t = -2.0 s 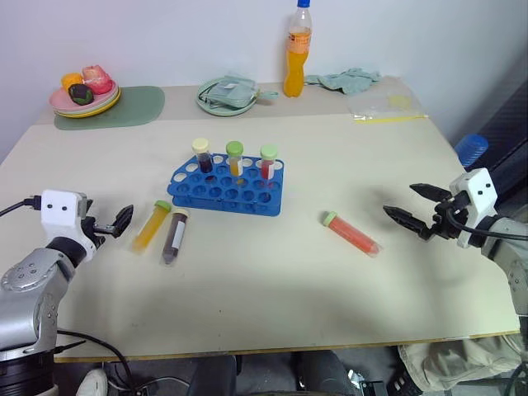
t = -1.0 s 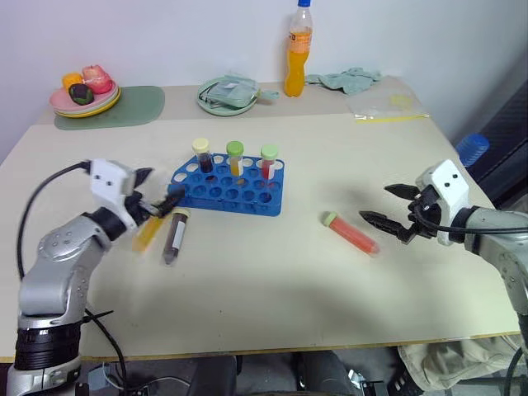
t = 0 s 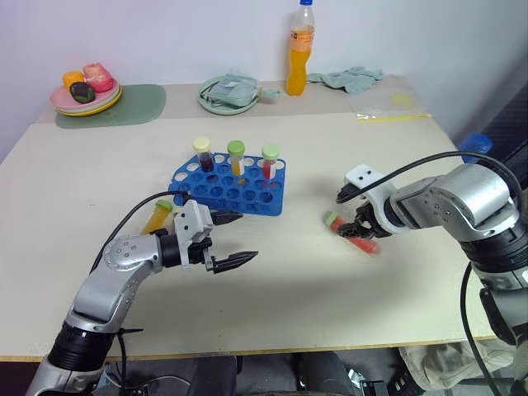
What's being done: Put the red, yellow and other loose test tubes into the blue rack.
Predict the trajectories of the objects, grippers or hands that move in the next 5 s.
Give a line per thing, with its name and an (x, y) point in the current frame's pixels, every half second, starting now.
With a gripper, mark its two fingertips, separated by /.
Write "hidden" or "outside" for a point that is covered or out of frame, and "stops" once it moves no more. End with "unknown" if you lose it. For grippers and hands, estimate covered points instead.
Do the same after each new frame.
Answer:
red test tube with light green cap: (352, 233) (308, 200) (264, 166) (262, 168) (252, 168) (252, 173) (255, 181) (259, 186) stops
yellow test tube with green cap: (152, 226) hidden hidden hidden hidden hidden hidden (145, 228) (143, 227) (138, 226) (130, 221)
left gripper: (243, 215)/(258, 252) (226, 205)/(244, 237) (209, 195)/(230, 222) (197, 200)/(218, 227) (197, 203)/(218, 230) (196, 203)/(216, 230) (189, 201)/(211, 227) (168, 201)/(189, 216) (144, 209)/(162, 213) (134, 216)/(151, 222) (124, 215)/(139, 221)
right gripper: (351, 221)/(337, 231) (311, 188)/(297, 197) (271, 155)/(256, 163) (268, 159)/(253, 167) (258, 159)/(244, 167) (259, 165)/(245, 172) (267, 161)/(247, 175) (286, 159)/(263, 187) (296, 182)/(281, 218) (291, 202)/(279, 240) (286, 210)/(276, 248)

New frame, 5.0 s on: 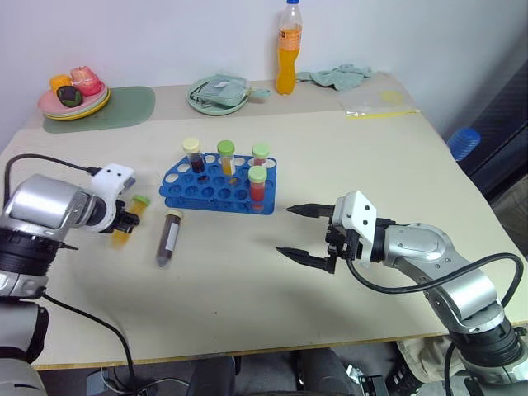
yellow test tube with green cap: (130, 221) (185, 139) (224, 163) (232, 167) (235, 169) (235, 174) (228, 181) stops
dark test tube with cream cap: (171, 238) (177, 234) hidden hidden hidden hidden hidden hidden (172, 237) (176, 218) (184, 186)
left gripper: (124, 215)/(139, 221) (176, 133)/(197, 139) (214, 161)/(233, 163) (223, 165)/(241, 169) (227, 166)/(244, 170) (224, 163)/(244, 169) (202, 153)/(231, 165) (185, 186)/(211, 196) (168, 218)/(191, 226) (170, 207)/(190, 214) (176, 176)/(195, 182)
right gripper: (286, 210)/(276, 248) (297, 200)/(280, 232) (290, 203)/(272, 234) (290, 203)/(272, 234) (290, 202)/(271, 233) (290, 202)/(271, 233) (290, 202)/(270, 233) (288, 204)/(270, 236) (286, 205)/(269, 239) (283, 207)/(267, 240) (279, 208)/(263, 242)

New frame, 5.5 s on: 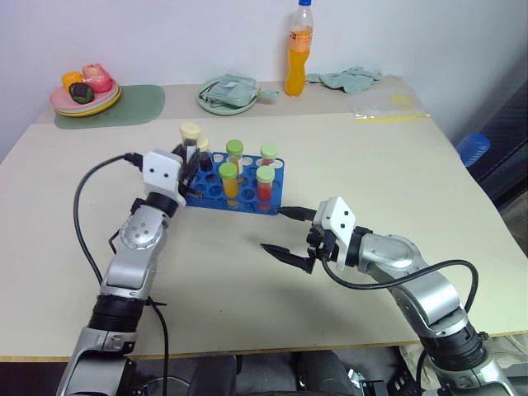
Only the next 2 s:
dark test tube with cream cap: (191, 154) (199, 163) (201, 166) (196, 177) (195, 179)
left gripper: (182, 145)/(200, 150) (191, 155)/(209, 157) (193, 159)/(212, 160) (167, 162)/(203, 173) (140, 196)/(177, 212)
right gripper: (276, 210)/(260, 244) (278, 210)/(262, 244) (279, 210)/(262, 244) (279, 212)/(263, 246) (335, 198)/(315, 226)

